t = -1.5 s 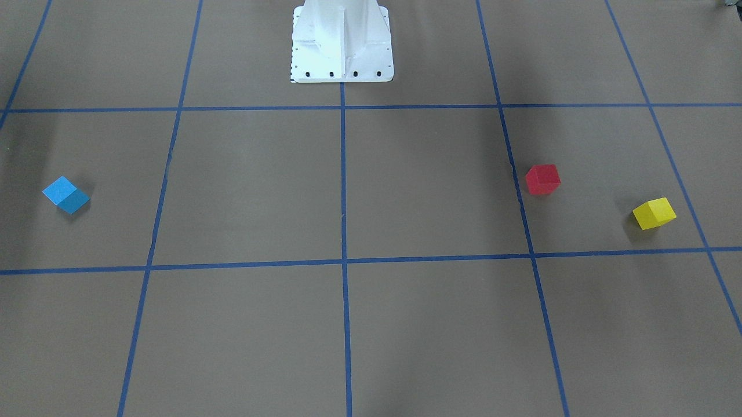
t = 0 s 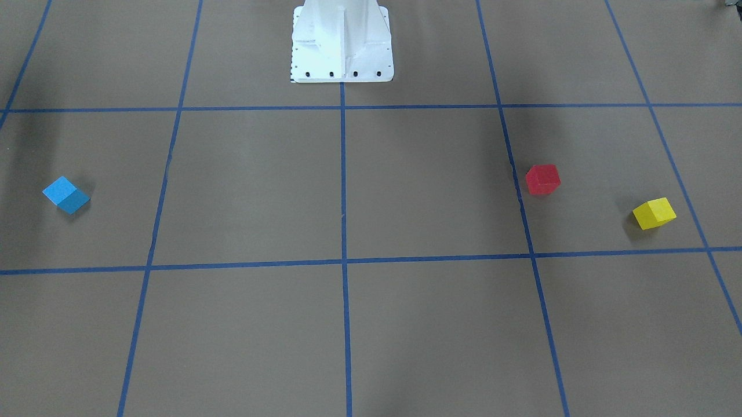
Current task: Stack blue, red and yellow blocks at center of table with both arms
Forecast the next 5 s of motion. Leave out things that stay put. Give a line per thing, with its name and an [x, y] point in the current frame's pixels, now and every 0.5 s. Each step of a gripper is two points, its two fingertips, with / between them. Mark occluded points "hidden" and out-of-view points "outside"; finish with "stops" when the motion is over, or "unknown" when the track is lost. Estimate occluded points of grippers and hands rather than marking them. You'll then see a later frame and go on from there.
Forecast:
blue block: [66, 195] [66, 195] [66, 195] [66, 195] [66, 195] [65, 195] [92, 196] [181, 200] [269, 204] [315, 203] [336, 200]
robot's right gripper: outside outside [14, 177]/outside [66, 198]/[31, 182] [67, 212]/[32, 195] [69, 208]/[35, 191] [70, 207]/[47, 198] [141, 213]/[113, 212] [279, 216]/[253, 220] [348, 209]/[324, 212] [355, 205]/[330, 208]

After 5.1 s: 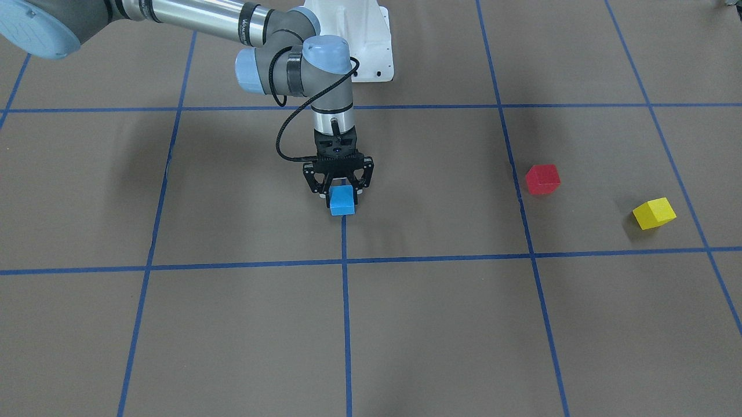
red block: [541, 180] [541, 180] [541, 180] [541, 180] [541, 180] [542, 180] [542, 180] [543, 181] [511, 177] [450, 177] [372, 179]
robot's left gripper: outside outside outside [684, 174]/[643, 158] [596, 180]/[557, 173] [575, 178]/[537, 173] [567, 178]/[530, 173] [554, 180]/[529, 177] [533, 180]/[510, 177] [457, 171]/[431, 168] [366, 177]/[340, 176]
robot's right gripper: [358, 203]/[328, 206] [357, 202]/[315, 205] [253, 244]/[193, 251] outside outside outside outside outside outside outside outside

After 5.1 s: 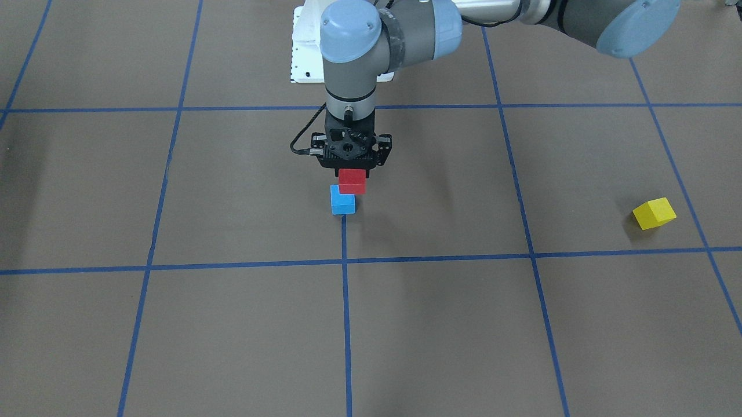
robot's left gripper: [358, 178]/[331, 177] [351, 182]/[326, 181] [352, 182]/[327, 182] [351, 183]/[325, 182] [355, 183]/[323, 182] [383, 170]/[337, 165] [526, 173]/[479, 157] [648, 186]/[603, 165] [691, 208]/[655, 180] [696, 206]/[663, 177] [702, 199]/[662, 184]

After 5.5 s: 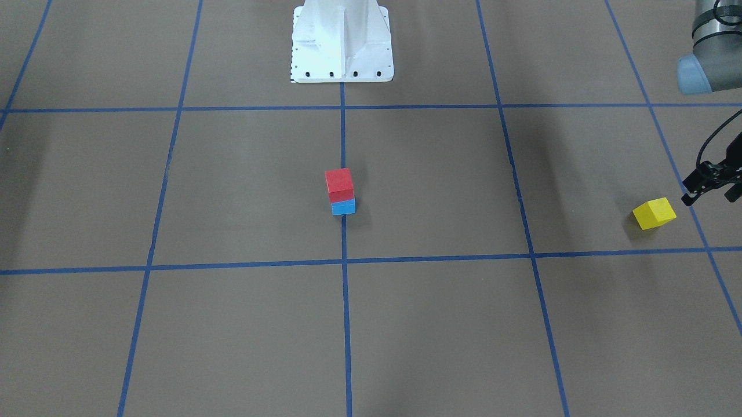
yellow block: [654, 213] [654, 213] [654, 213] [654, 213] [654, 213] [579, 222] [500, 231] [444, 213] [387, 195] [335, 178] [339, 180]
robot's left gripper: [726, 200]/[687, 203] [700, 200]/[664, 206] [680, 208]/[646, 214] [669, 211]/[636, 216] [656, 217]/[635, 218] [626, 241]/[602, 241] [504, 231]/[477, 230] [370, 187]/[344, 187] [345, 181]/[319, 182] [347, 180]/[322, 182] [353, 179]/[323, 182]

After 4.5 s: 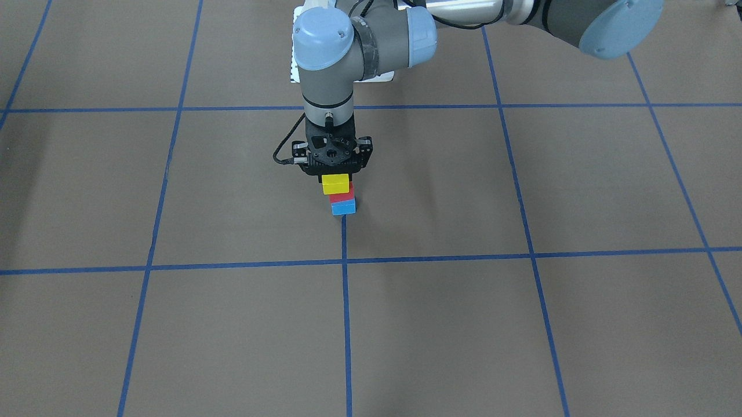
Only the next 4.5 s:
robot's left gripper: [347, 180]/[322, 182] [353, 179]/[323, 182] [357, 173]/[315, 177] [411, 135]/[361, 132] [627, 151]/[569, 134] outside outside outside outside outside

